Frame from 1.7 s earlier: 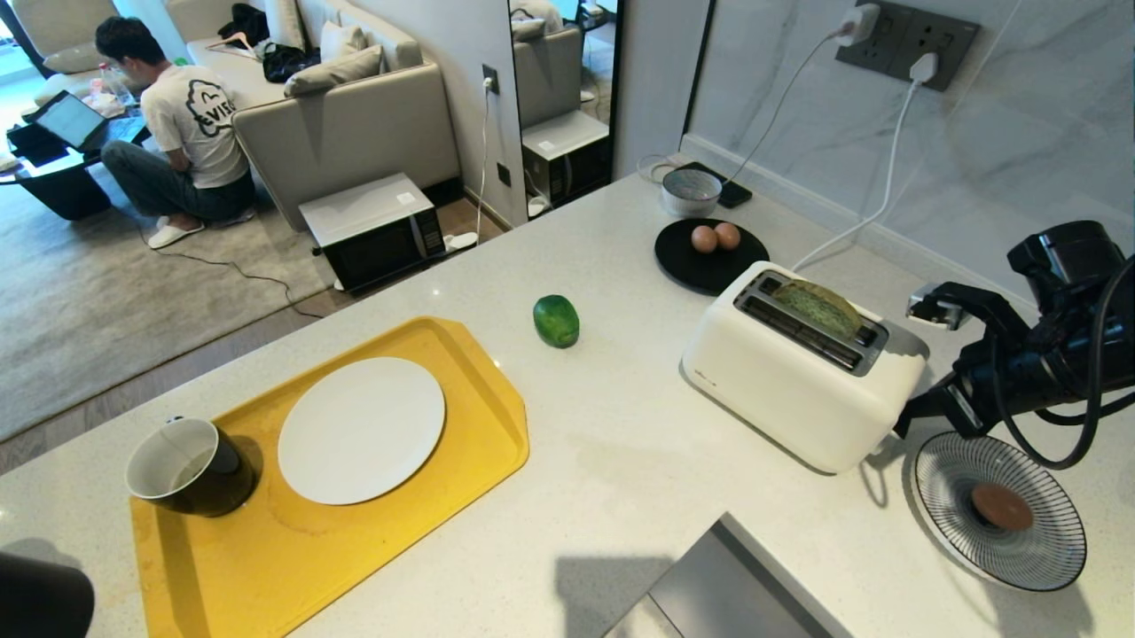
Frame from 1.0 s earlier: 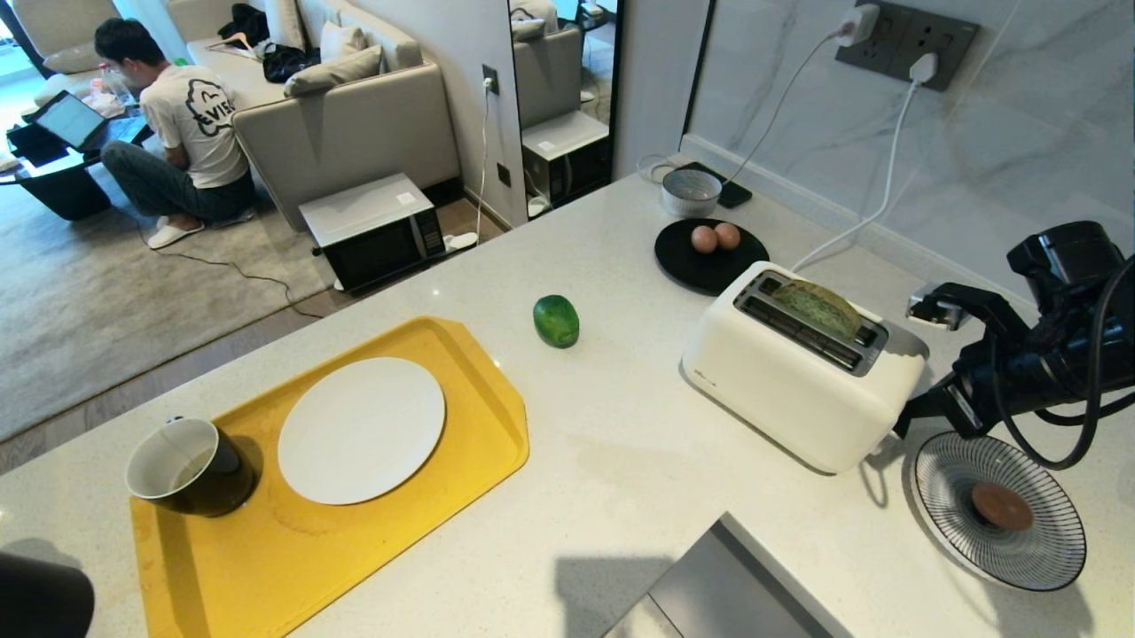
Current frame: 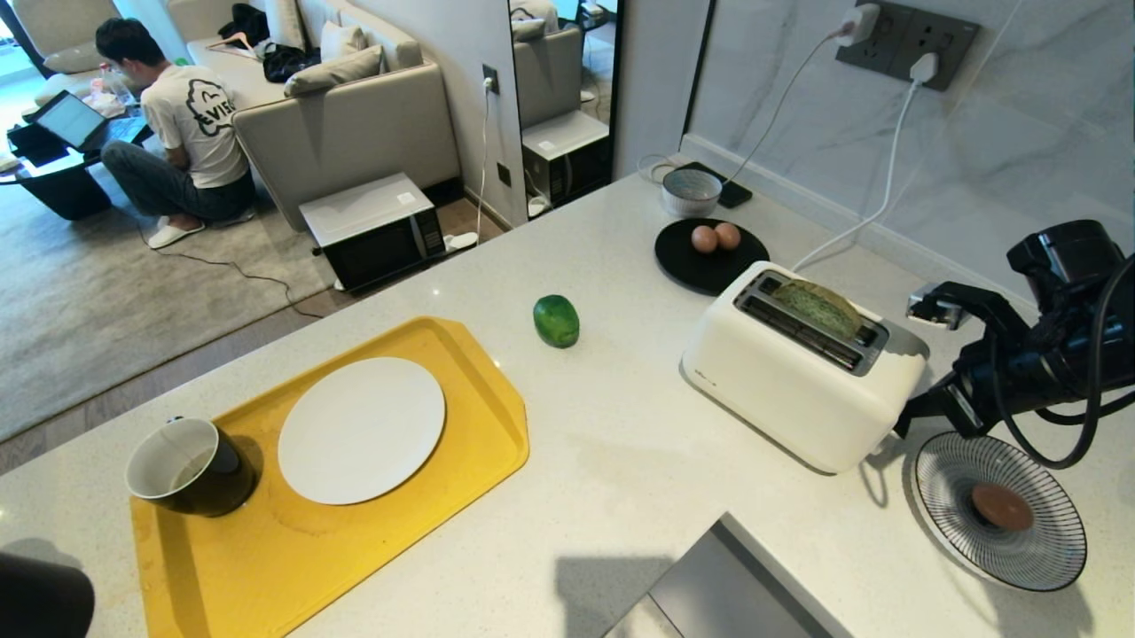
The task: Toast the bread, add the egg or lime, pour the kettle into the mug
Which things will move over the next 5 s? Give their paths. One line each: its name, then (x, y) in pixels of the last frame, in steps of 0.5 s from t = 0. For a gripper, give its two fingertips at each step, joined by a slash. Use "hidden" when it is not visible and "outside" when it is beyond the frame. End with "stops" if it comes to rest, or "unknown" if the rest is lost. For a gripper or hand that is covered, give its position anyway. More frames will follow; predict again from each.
black toaster lever: (901, 425) (902, 424) (904, 422) (904, 422) (904, 422) (904, 422) (912, 413) (925, 401) stops
robot's right gripper: (904, 410)/(905, 409) (905, 408)/(906, 407) (907, 407)/(908, 406) (907, 406)/(908, 405) (908, 405)/(909, 405) (909, 405)/(909, 405) (915, 399)/(915, 398) (982, 387)/(984, 386) (1067, 368)/(1068, 367) (1049, 345)/(1081, 317) (934, 305)/(985, 264)

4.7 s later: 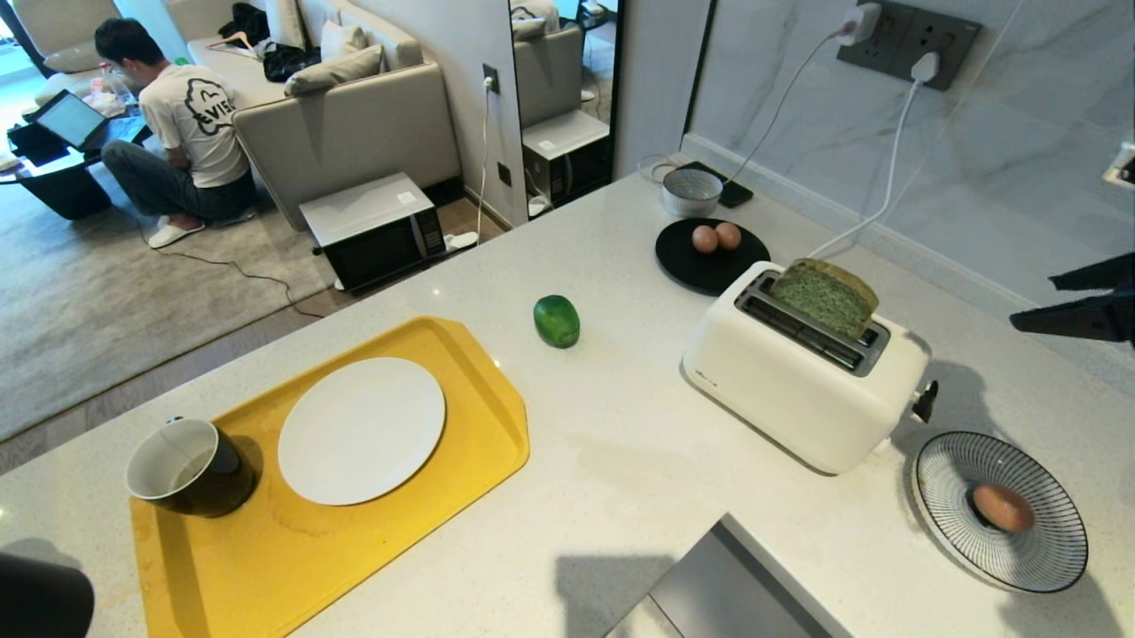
green bread slice: (823, 307) (823, 307) (823, 307) (823, 307) (830, 305) (867, 299) (946, 292) (974, 287) (971, 285) (947, 288) (848, 311)
robot's right gripper: (1020, 324)/(1063, 288) (902, 312)/(951, 268) (848, 328)/(896, 280) (830, 327)/(874, 284) (849, 305)/(855, 300) (906, 297)/(908, 296) (1009, 288)/(1012, 286) (1040, 280)/(1043, 278) (1048, 280)/(1051, 277) (1018, 282)/(1020, 279) (908, 307)/(910, 304)

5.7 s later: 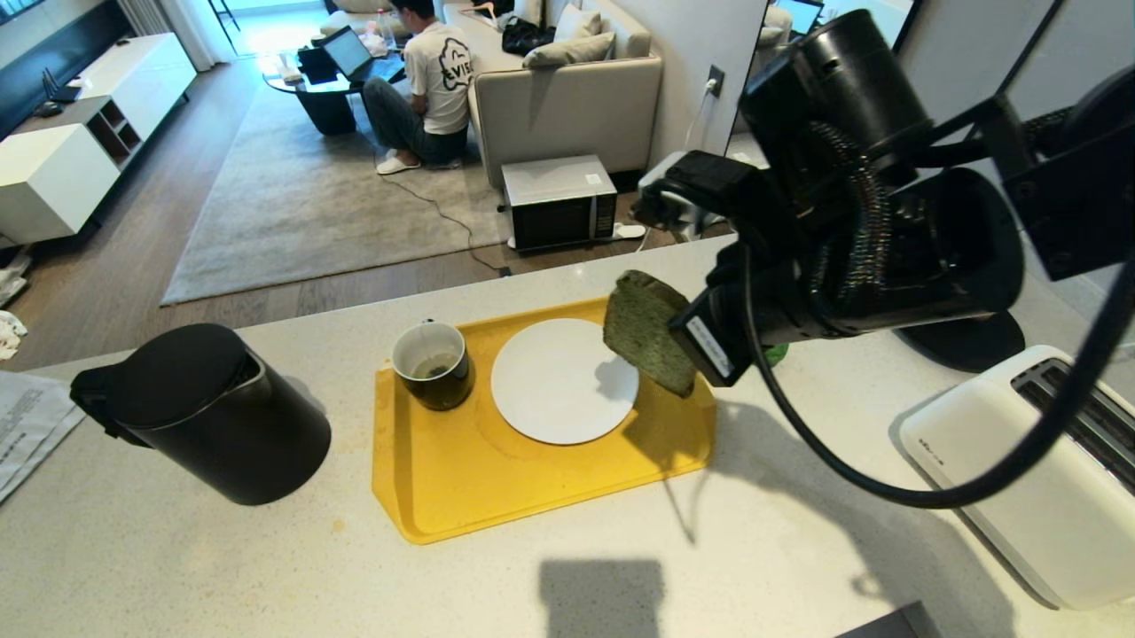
green bread slice: (654, 333) (599, 349) (545, 365) (541, 372) (543, 374) (547, 376) (555, 377) (563, 377) stops
robot's right gripper: (685, 325)/(687, 323) (578, 366)/(580, 363) (548, 378)/(551, 376) (553, 383)/(555, 381) (548, 385)/(550, 382) (559, 390)/(561, 388) (578, 386)/(580, 384) (574, 385)/(576, 383) (554, 400)/(586, 365) (551, 414)/(597, 364) (542, 413)/(595, 359)

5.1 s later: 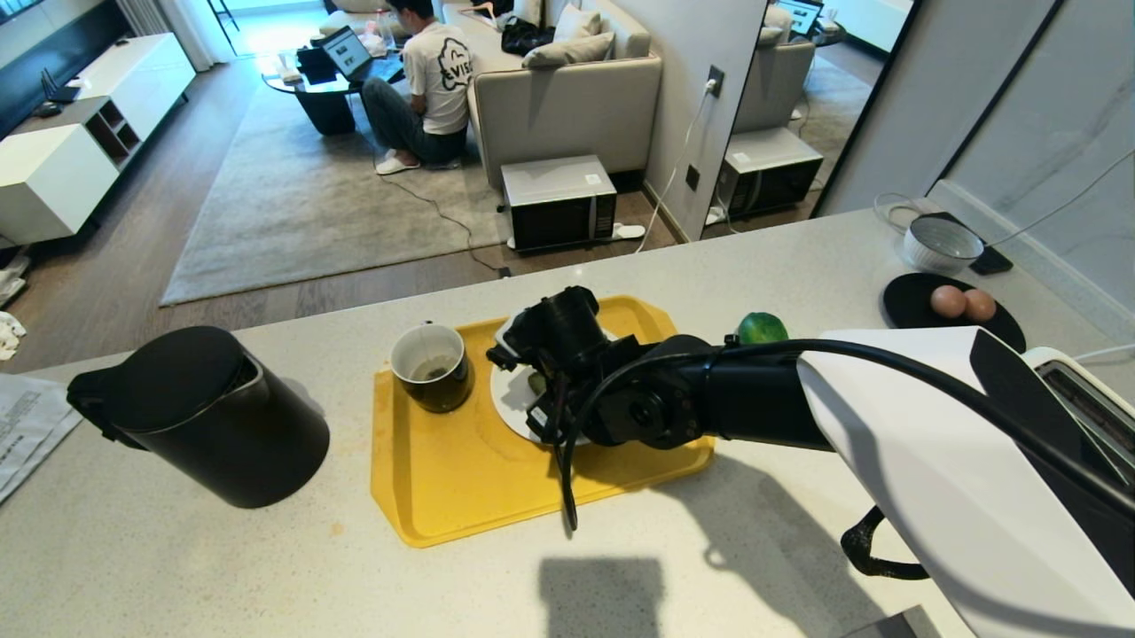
robot's right gripper: (541, 411)/(594, 357) (544, 389)/(603, 338) (546, 370)/(609, 322) (540, 365)/(604, 319) (530, 365)/(594, 320) (540, 345)/(606, 304) (544, 322)/(615, 282) (592, 251)/(665, 212) (798, 166)/(800, 165) outside outside

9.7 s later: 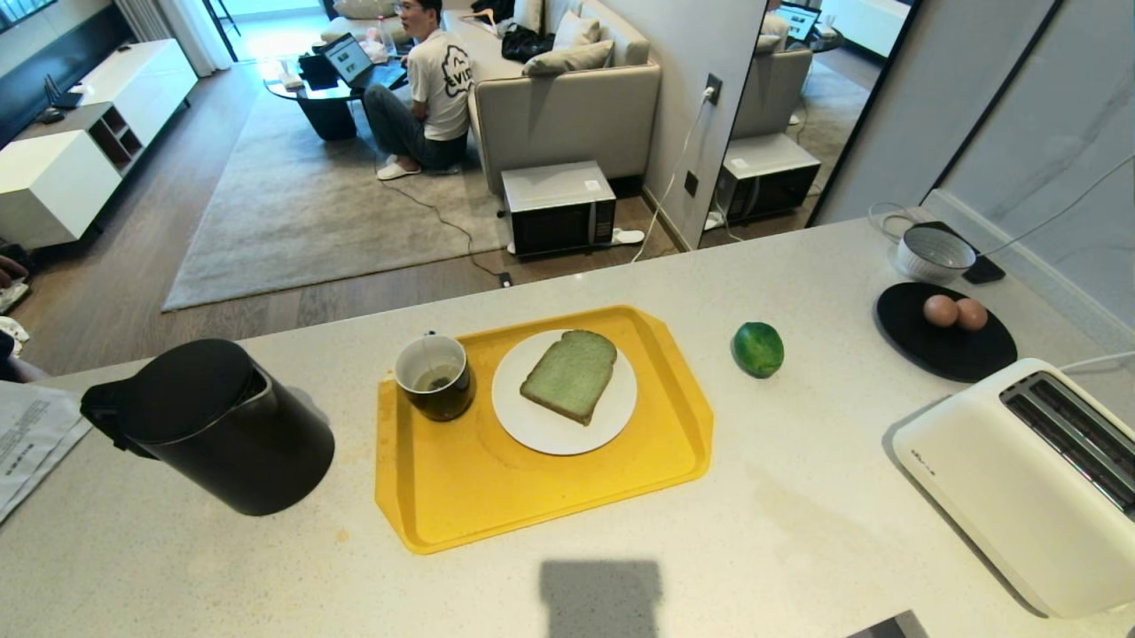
green bread slice: (569, 376) (569, 375) (569, 369) (569, 344) (542, 348) (440, 363) (314, 408) (244, 438) stops
black toaster lever: hidden hidden hidden hidden hidden (924, 383) (819, 354) (739, 332) stops

